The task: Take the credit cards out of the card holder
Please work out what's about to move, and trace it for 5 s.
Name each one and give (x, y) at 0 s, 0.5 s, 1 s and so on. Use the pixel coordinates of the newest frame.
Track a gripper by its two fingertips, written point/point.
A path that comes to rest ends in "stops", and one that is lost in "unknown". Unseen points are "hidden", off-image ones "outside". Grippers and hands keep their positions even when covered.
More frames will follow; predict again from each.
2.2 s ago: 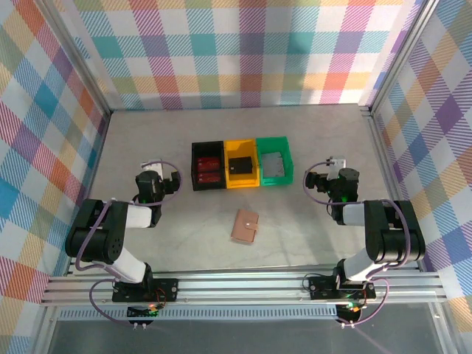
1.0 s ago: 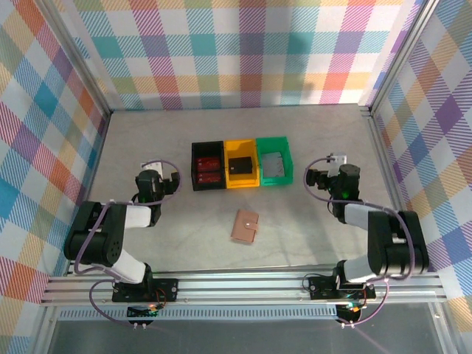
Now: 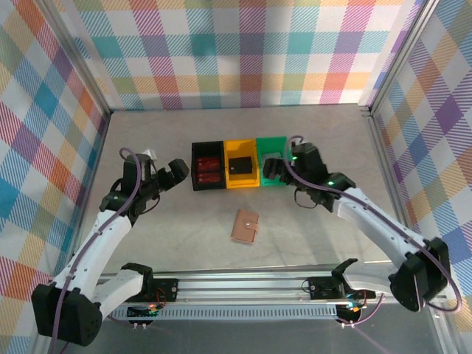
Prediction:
pink leather card holder: (245, 226) (245, 226) (245, 226) (245, 226) (245, 226) (244, 225) (237, 226) (233, 227) (236, 228) (240, 229) (240, 229)
robot's left gripper: (164, 180)/(184, 167) (179, 210)/(203, 201) (181, 218)/(206, 212) (185, 217)/(209, 212) (187, 218)/(211, 213) (192, 222)/(217, 219) (199, 223)/(223, 221) (199, 224)/(223, 221) (201, 222)/(225, 219) (206, 220)/(232, 218) (218, 226)/(244, 227)
robot's right gripper: (269, 166)/(294, 170) (243, 199)/(266, 197) (246, 224)/(261, 223) (243, 227)/(257, 226) (245, 224)/(253, 224) (249, 224)/(249, 224) (238, 224)/(238, 224) (246, 223)/(246, 223) (262, 224)/(262, 224) (265, 225)/(265, 225) (267, 226)/(267, 226)

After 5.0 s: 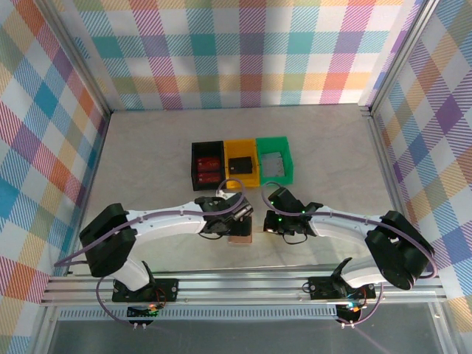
robot's left gripper: (218, 226)/(244, 227) (223, 229)/(249, 230) (226, 231)/(252, 231) (227, 231)/(251, 232) (230, 229)/(249, 229) (231, 224)/(245, 225) (219, 226)/(230, 226) (211, 228)/(218, 228) (212, 232)/(217, 232) (216, 233)/(220, 232) (217, 233)/(220, 233)
robot's right gripper: (267, 226)/(267, 226) (267, 225)/(267, 225) (266, 225)/(266, 225) (266, 224)/(266, 224) (266, 223)/(266, 223) (268, 222)/(268, 222) (269, 222)/(269, 222) (270, 223)/(272, 223) (263, 213)/(267, 214) (255, 215)/(255, 216) (259, 216)/(259, 216)

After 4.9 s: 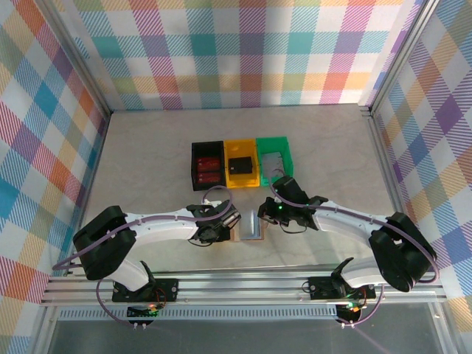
robot's left gripper: (217, 233)/(221, 233) (217, 233)/(220, 233) (218, 233)/(221, 233) (215, 229)/(223, 229) (208, 224)/(220, 223) (211, 227)/(223, 226) (212, 231)/(224, 229) stops
robot's right gripper: (259, 215)/(259, 215) (257, 220)/(258, 220) (247, 221)/(248, 221) (240, 220)/(241, 221) (231, 222)/(234, 223) (229, 223)/(234, 225) (231, 223)/(236, 225) (227, 213)/(232, 216) (256, 218)/(261, 220) stops

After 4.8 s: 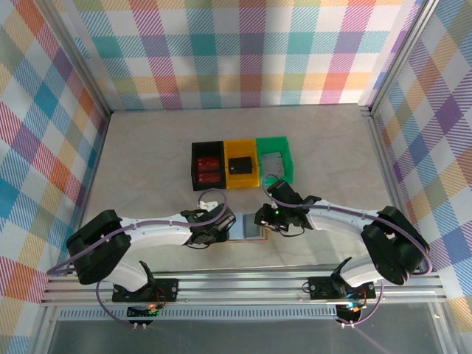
black credit card: (251, 225) (251, 225) (249, 225) (245, 224) (243, 224) (239, 224) stops
robot's right gripper: (257, 222)/(262, 224) (254, 221)/(259, 223) (251, 223)/(255, 225) (241, 219)/(246, 220) (235, 221)/(240, 223) (233, 222)/(237, 224) (232, 224)/(238, 226) (233, 218)/(240, 219) (243, 221)/(248, 223) stops

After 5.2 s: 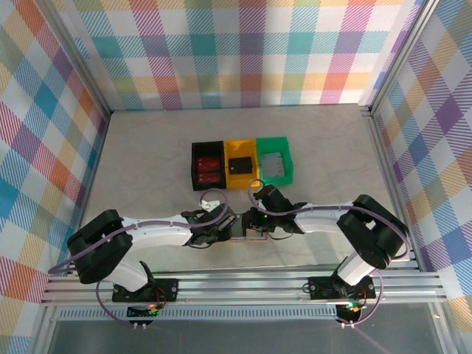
black credit card: (237, 225) (237, 225) (238, 225) (239, 225) (238, 226) (237, 226) (239, 226) (253, 224) (259, 215) (264, 205) (265, 197)
robot's left gripper: (215, 233)/(226, 232) (215, 233)/(226, 232) (215, 233)/(226, 232) (215, 233)/(226, 231) (218, 233)/(231, 231) (220, 233)/(230, 232) (219, 234)/(228, 232) (219, 234)/(228, 232) (219, 229)/(233, 227) (219, 215)/(234, 212) (225, 213)/(239, 209)
robot's right gripper: (242, 224)/(245, 225) (243, 223)/(244, 223) (245, 223)/(245, 223) (247, 223)/(247, 223) (245, 225)/(245, 225) (244, 225)/(244, 225) (246, 225)/(246, 225) (255, 222)/(255, 222) (266, 212)/(266, 212) (271, 205)/(271, 205) (274, 198)/(274, 198)

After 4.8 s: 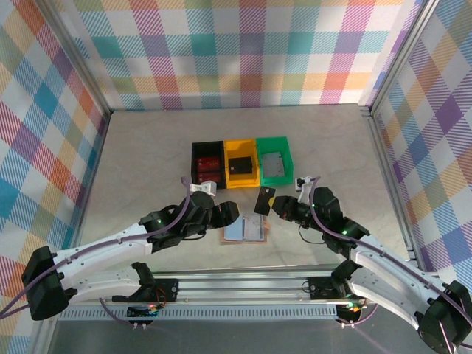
black credit card: (265, 201) (266, 193) (265, 189) (262, 187) (260, 187) (259, 187) (259, 187) (258, 188) (246, 189) (230, 193) (225, 194)
robot's left gripper: (222, 212)/(237, 209) (228, 213)/(241, 209) (238, 207)/(248, 202) (248, 206)/(256, 201) (253, 201)/(259, 196) (253, 197)/(257, 194) (253, 194)/(253, 194) (252, 195)/(252, 195) (241, 194)/(241, 194) (225, 202)/(225, 202) (224, 202)/(224, 202)
robot's right gripper: (271, 201)/(271, 201) (273, 194)/(273, 194) (271, 189)/(271, 189) (267, 189)/(267, 189) (266, 189)/(266, 189) (264, 189)/(264, 189) (264, 191)/(264, 191) (264, 194)/(265, 196) (266, 195)/(271, 201) (253, 195)/(258, 200) (237, 197)/(241, 201)

